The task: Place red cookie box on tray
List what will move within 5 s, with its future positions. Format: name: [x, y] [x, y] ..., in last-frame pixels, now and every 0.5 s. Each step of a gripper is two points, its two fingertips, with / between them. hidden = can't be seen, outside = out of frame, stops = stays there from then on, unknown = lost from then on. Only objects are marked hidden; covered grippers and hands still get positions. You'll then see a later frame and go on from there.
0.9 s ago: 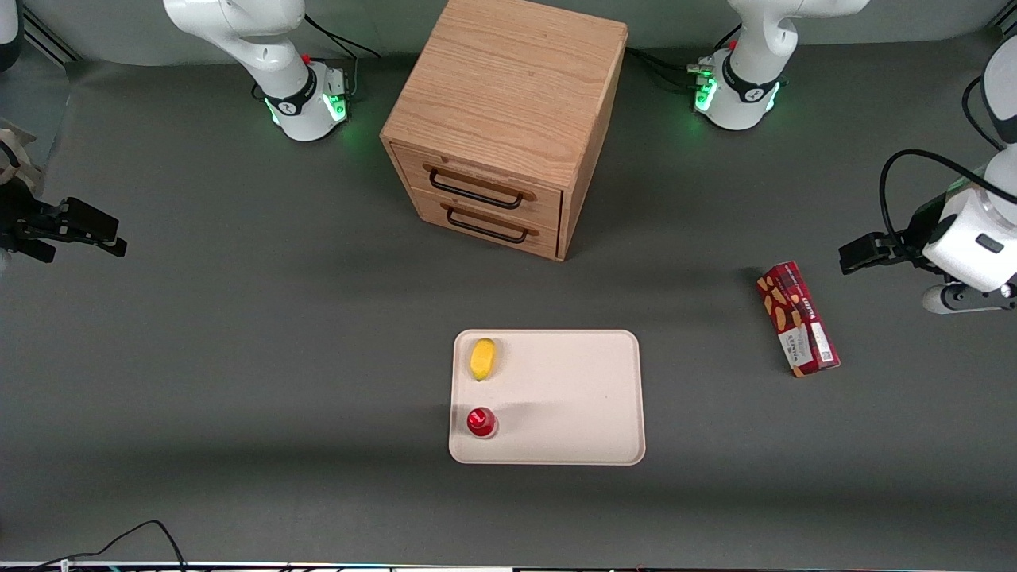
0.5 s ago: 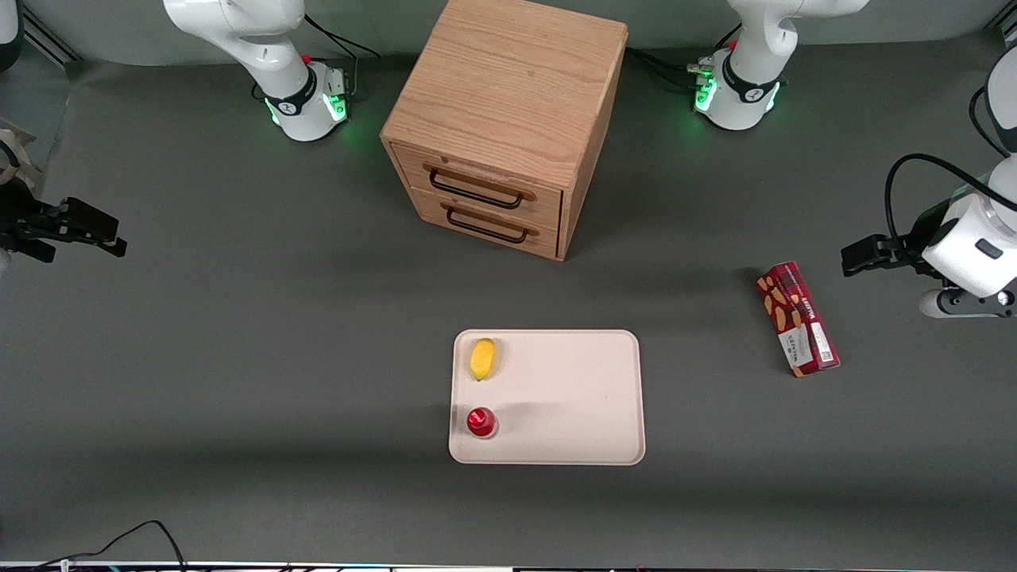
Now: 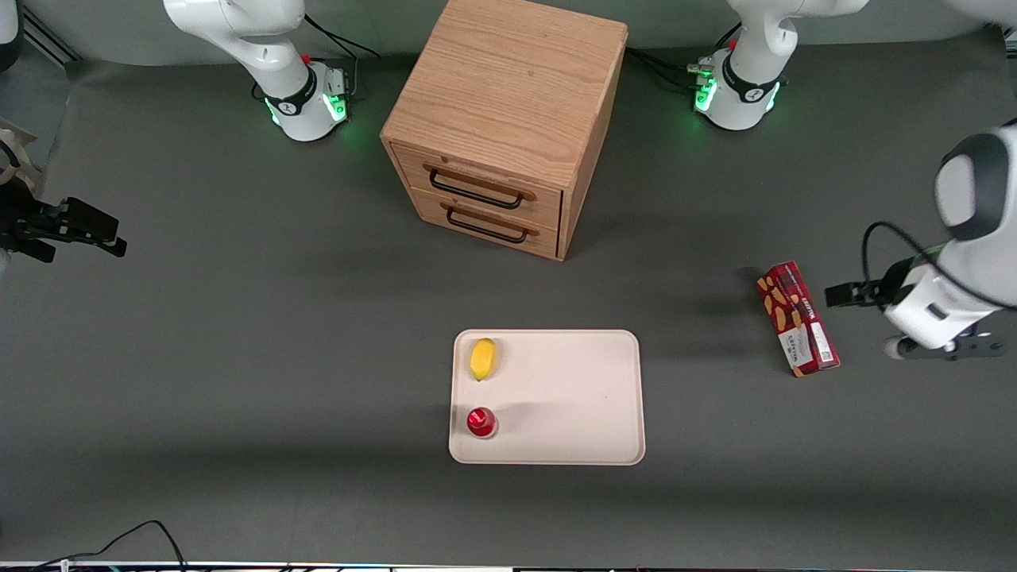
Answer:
red cookie box: [798, 319] [798, 319] [804, 314] [811, 308] [825, 293] [853, 260] [695, 329] [612, 375] [604, 380] stops
gripper: [832, 301]/[890, 298] [796, 322]/[844, 318] [781, 326]/[823, 322] [794, 325]/[810, 324] [839, 298]/[847, 298] [879, 261]/[889, 260] [692, 334]/[700, 332] [606, 383]/[614, 381] [605, 387]/[612, 385] [606, 386]/[613, 384] [603, 394]/[635, 384]

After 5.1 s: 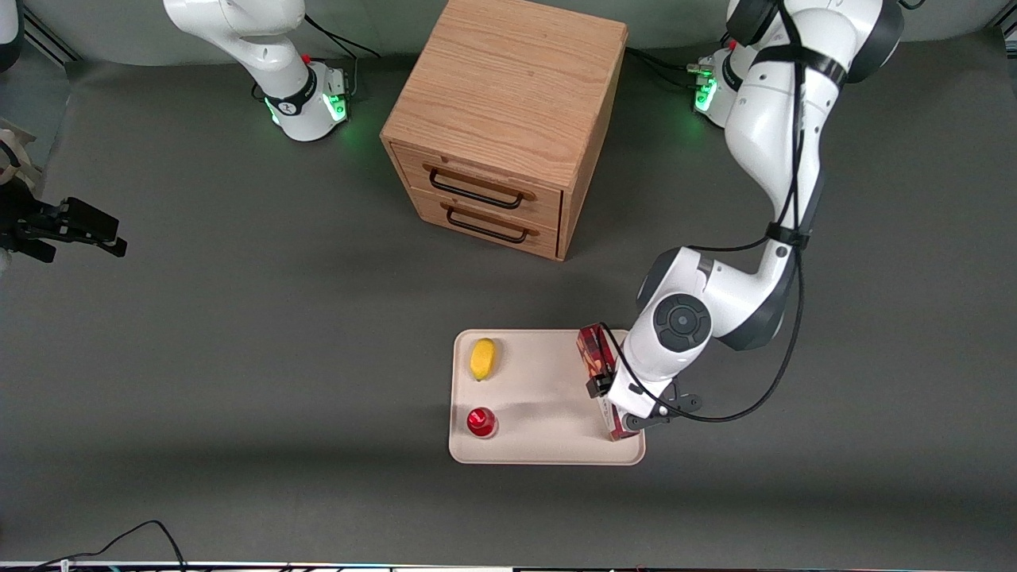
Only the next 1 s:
gripper: [602, 392]/[641, 379] [637, 344]/[689, 325] [765, 297]/[829, 289]

